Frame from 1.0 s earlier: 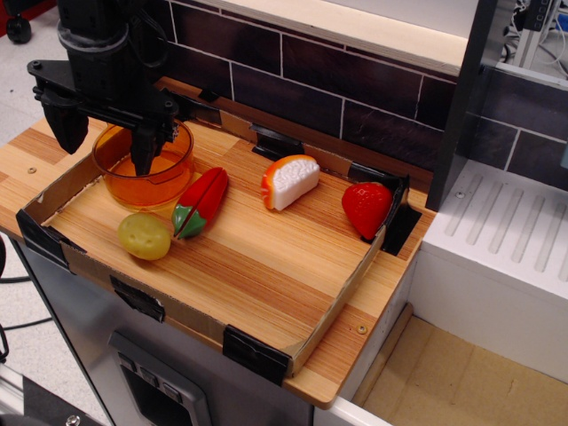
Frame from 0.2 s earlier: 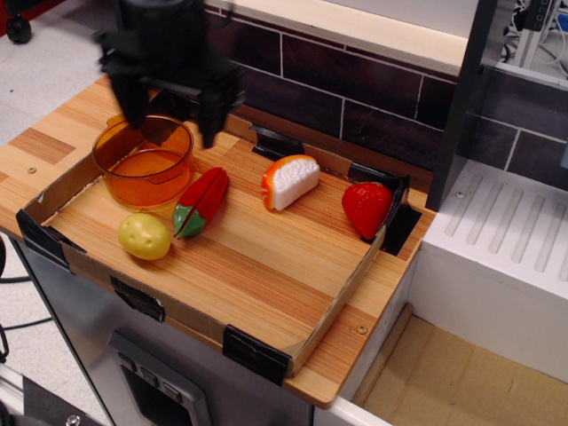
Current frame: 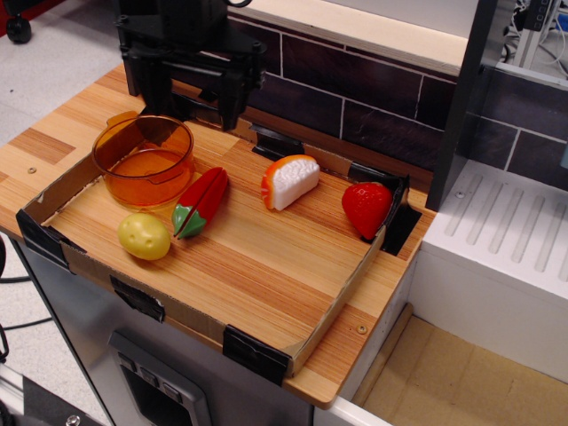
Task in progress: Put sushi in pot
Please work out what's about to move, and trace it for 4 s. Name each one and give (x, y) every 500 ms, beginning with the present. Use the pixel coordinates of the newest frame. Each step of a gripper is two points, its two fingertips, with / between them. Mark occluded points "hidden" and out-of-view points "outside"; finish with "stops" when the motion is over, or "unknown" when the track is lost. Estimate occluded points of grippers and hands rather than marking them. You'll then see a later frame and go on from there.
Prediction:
orange and white sushi: (290, 181) (290, 181) (290, 181) (282, 180) (279, 168) (266, 134) (198, 109) (146, 121) (144, 149)
black robot gripper: (158, 114)/(228, 130) (205, 138)/(267, 155) (248, 164)/(307, 183) (246, 180)/(299, 197) (249, 179)/(296, 194) (239, 149)/(285, 160) (173, 126)/(218, 137) (123, 134)/(164, 149) (112, 146)/(165, 166)

